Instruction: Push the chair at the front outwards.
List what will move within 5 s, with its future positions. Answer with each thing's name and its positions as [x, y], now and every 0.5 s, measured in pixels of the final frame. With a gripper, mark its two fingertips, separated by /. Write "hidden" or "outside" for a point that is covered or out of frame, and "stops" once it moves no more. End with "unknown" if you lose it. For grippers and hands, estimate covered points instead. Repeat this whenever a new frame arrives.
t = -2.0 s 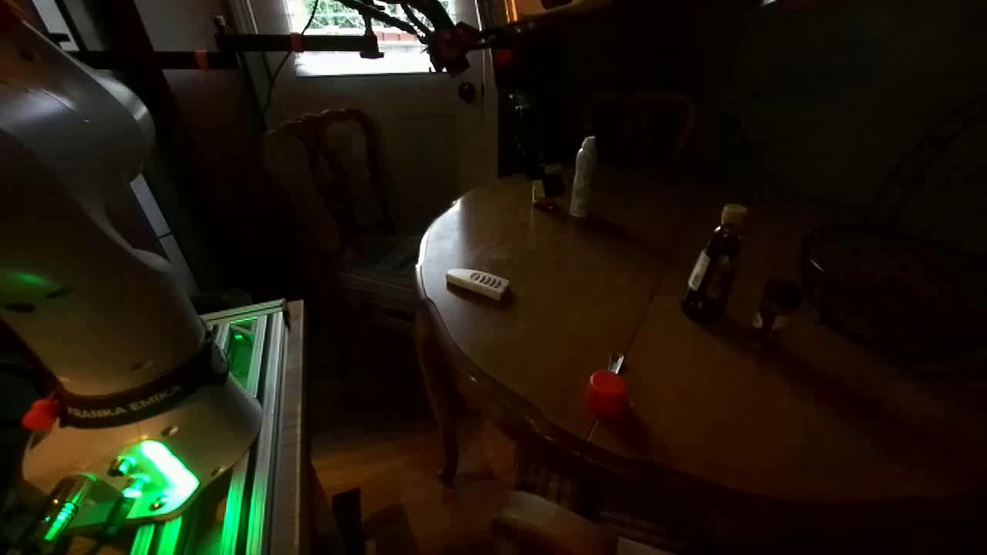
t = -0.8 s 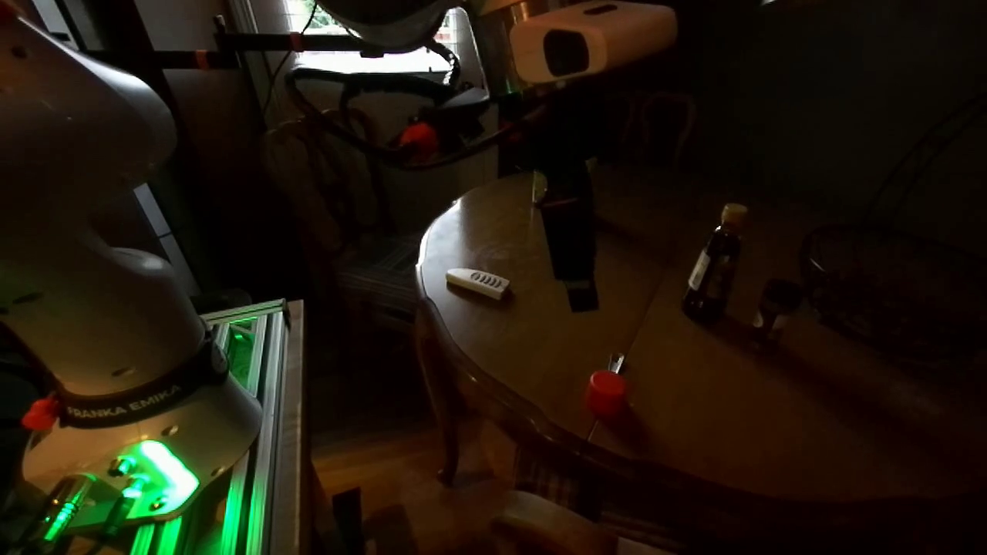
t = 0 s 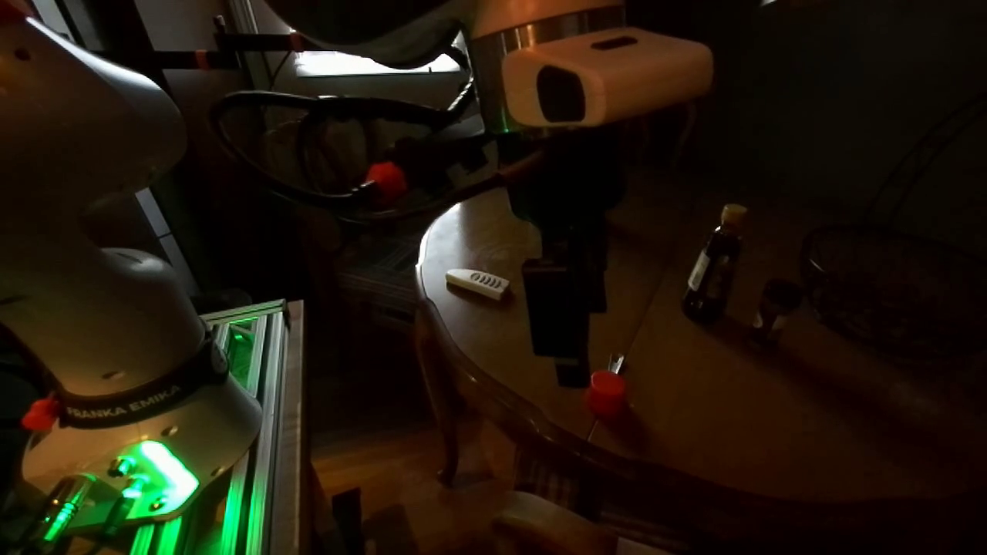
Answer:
wooden chair with striped seat: [564, 512] [564, 512] [564, 512] hidden hidden hidden hidden hidden [555, 518] [551, 520] [548, 522]
gripper: [578, 383]/[594, 315] [558, 464]/[587, 379] outside/[587, 473] outside/[594, 519] outside/[587, 533] outside outside outside outside outside outside

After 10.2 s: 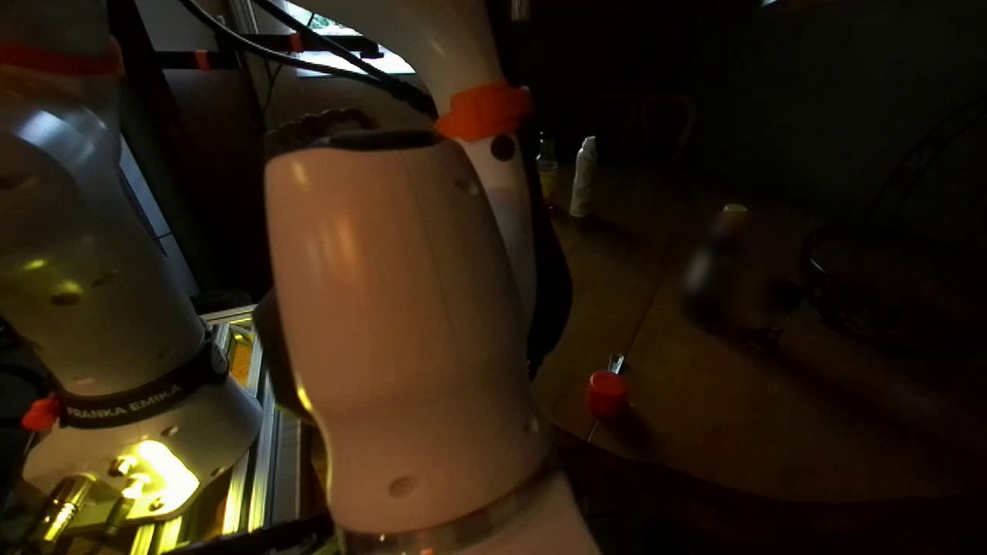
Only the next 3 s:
gripper: outside outside outside/[551, 522] [478, 513]/[500, 433] [410, 402]/[445, 340] [359, 285]/[411, 227] [360, 284]/[410, 224]

